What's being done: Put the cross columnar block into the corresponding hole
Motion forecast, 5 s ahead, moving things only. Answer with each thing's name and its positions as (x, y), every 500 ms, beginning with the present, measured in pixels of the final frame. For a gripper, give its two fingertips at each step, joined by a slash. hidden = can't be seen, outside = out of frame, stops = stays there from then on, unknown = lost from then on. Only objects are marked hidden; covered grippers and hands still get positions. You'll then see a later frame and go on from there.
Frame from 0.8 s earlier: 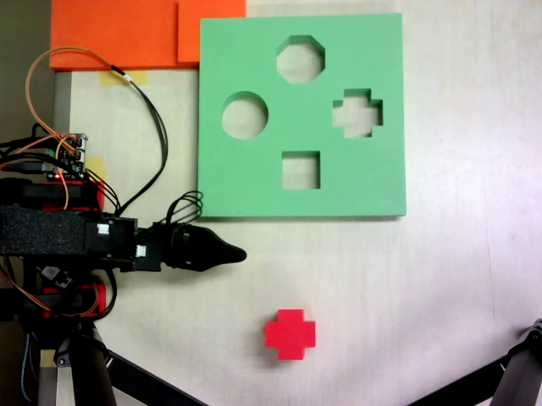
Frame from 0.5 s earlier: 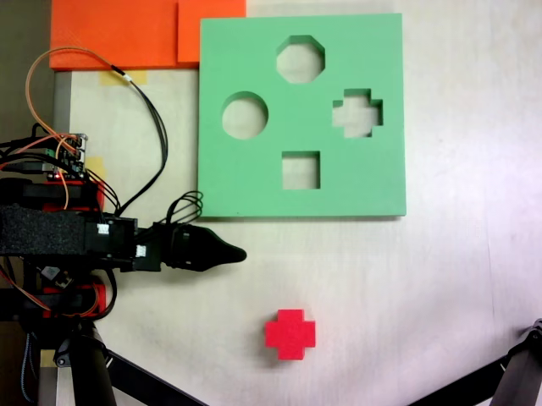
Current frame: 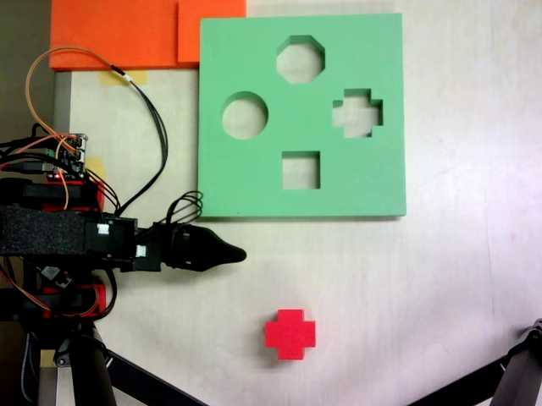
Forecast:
red cross-shaped block: (290, 332) (290, 332) (290, 332) (290, 332) (290, 332) (290, 332) (290, 332) (291, 327) (305, 260) (318, 193) (332, 125)
gripper: (244, 246)/(212, 244) (239, 277)/(212, 255) (217, 292)/(187, 258) (283, 350)/(222, 275) (322, 355)/(261, 285) (324, 355)/(265, 287) (316, 353)/(270, 296) (305, 343)/(266, 296) (303, 323)/(263, 279) (320, 199)/(267, 172) (361, 133)/(306, 114)

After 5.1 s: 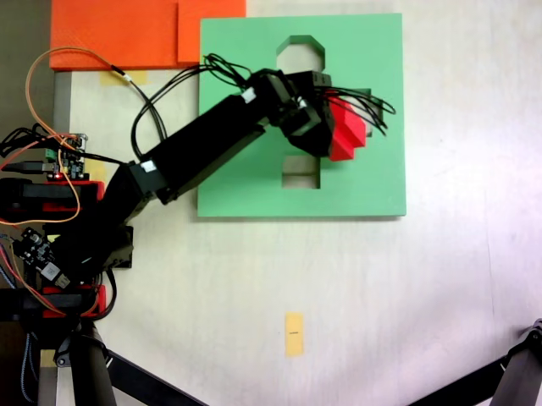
red cross-shaped block: (336, 126) (346, 111) (351, 104) (354, 105) (356, 107) (356, 109) stops
gripper: (366, 132)/(311, 114) (376, 114)/(321, 97) (379, 106)/(325, 90) (381, 108)/(328, 93) (384, 110)/(332, 95) (393, 121)/(341, 103) (413, 133)/(333, 104) (366, 103)/(268, 95) (304, 224)/(238, 212) (251, 240)/(221, 240) (245, 237)/(212, 238)

